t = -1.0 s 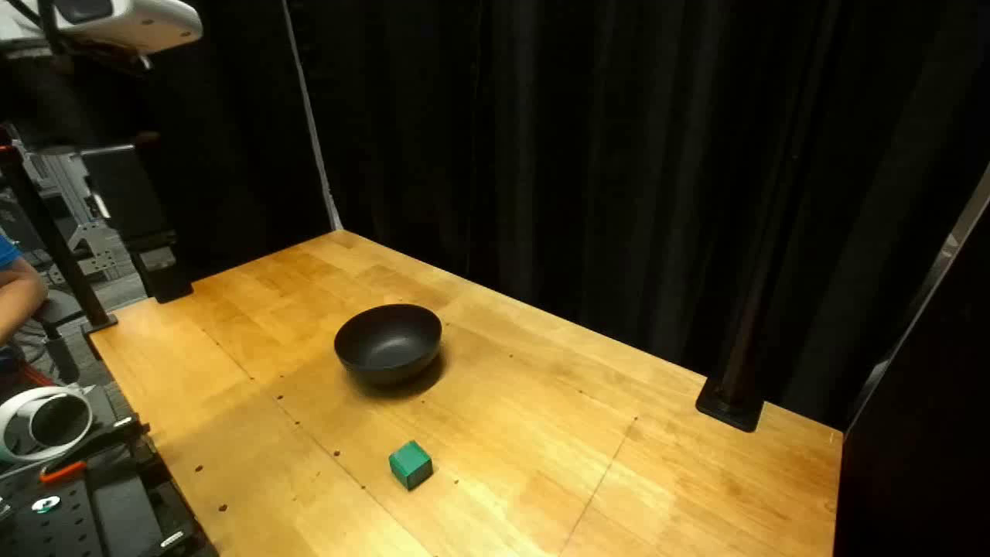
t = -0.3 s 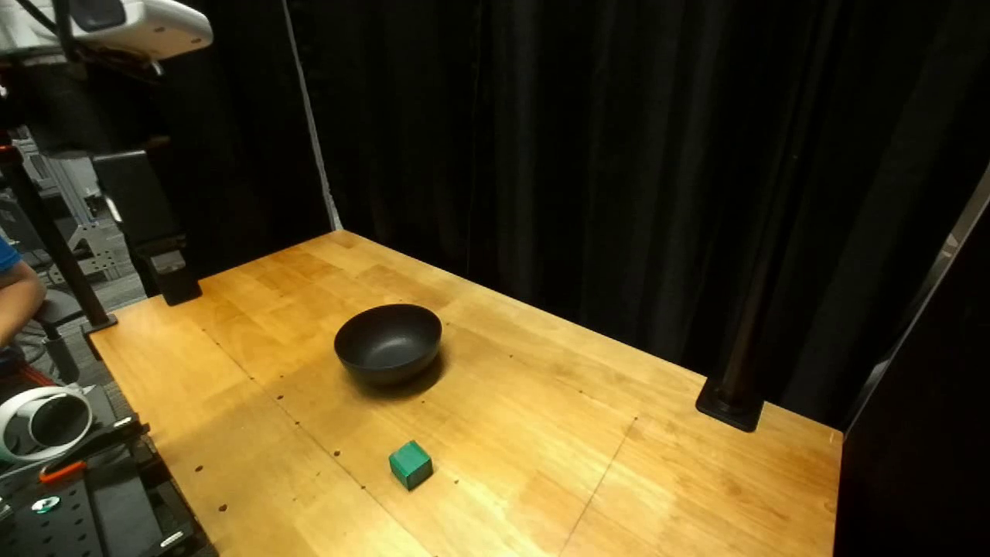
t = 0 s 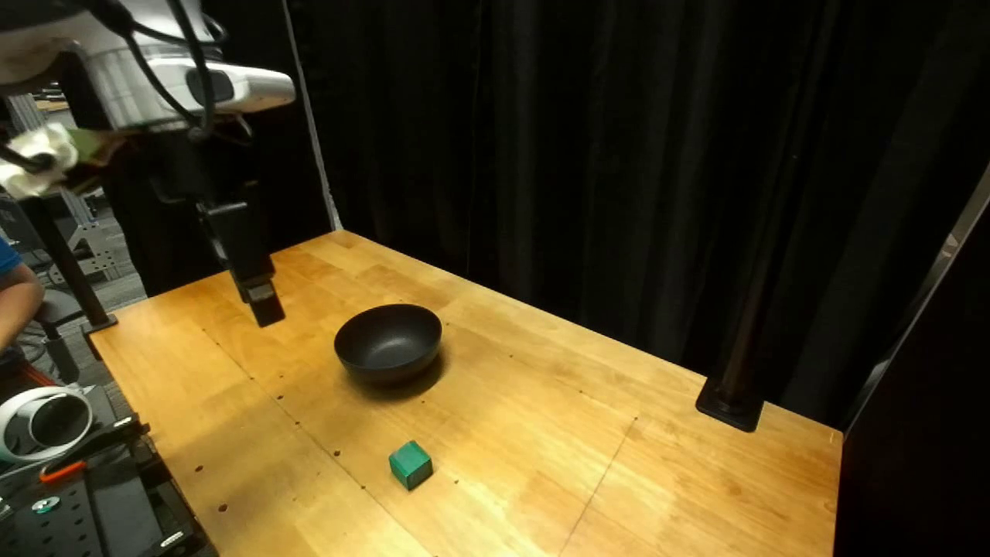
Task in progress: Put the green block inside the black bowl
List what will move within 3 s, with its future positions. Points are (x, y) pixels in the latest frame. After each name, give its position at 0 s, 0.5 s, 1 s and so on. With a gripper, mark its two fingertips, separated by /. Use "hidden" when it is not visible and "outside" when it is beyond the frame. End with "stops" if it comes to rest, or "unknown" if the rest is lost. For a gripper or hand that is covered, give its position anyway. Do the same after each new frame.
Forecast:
gripper: (274, 321)/(257, 301) (359, 393)/(338, 361) (397, 463)/(379, 418) (403, 492)/(392, 451) (412, 475)/(405, 451) (406, 393)/(398, 372) (348, 336)/(344, 316)

